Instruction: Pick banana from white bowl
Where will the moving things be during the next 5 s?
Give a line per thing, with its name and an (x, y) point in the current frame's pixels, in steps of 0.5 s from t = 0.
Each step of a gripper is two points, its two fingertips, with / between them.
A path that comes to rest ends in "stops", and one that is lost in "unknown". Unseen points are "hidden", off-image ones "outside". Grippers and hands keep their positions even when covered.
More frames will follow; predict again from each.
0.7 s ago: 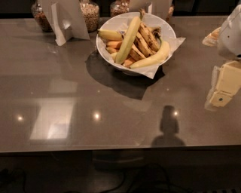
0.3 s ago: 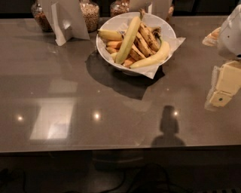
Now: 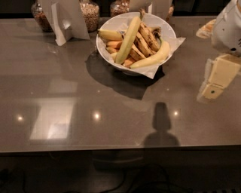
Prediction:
robot gripper: (197, 34)/(199, 101) (174, 19)/(179, 86) (156, 7)/(167, 75) (144, 1)/(161, 68) (142, 0)/(160, 66) (130, 0)/(157, 61) (122, 1)/(154, 57) (119, 2)/(151, 54) (117, 10)/(143, 51) (114, 17)/(137, 49) (113, 19)/(136, 51)

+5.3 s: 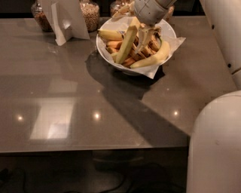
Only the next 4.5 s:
yellow-green banana: (129, 38) (129, 38) (129, 39) (128, 41) (127, 42) (130, 37) (132, 30) (136, 25) (139, 22) (144, 23)
robot gripper: (113, 20)/(136, 53) (112, 25)/(133, 53) (112, 31)/(130, 54) (116, 35)/(130, 52) (120, 38)/(130, 51) (124, 34)/(134, 45) (127, 27)/(139, 38) (131, 21)/(142, 34) (135, 16)/(148, 29) (143, 15)/(156, 28)

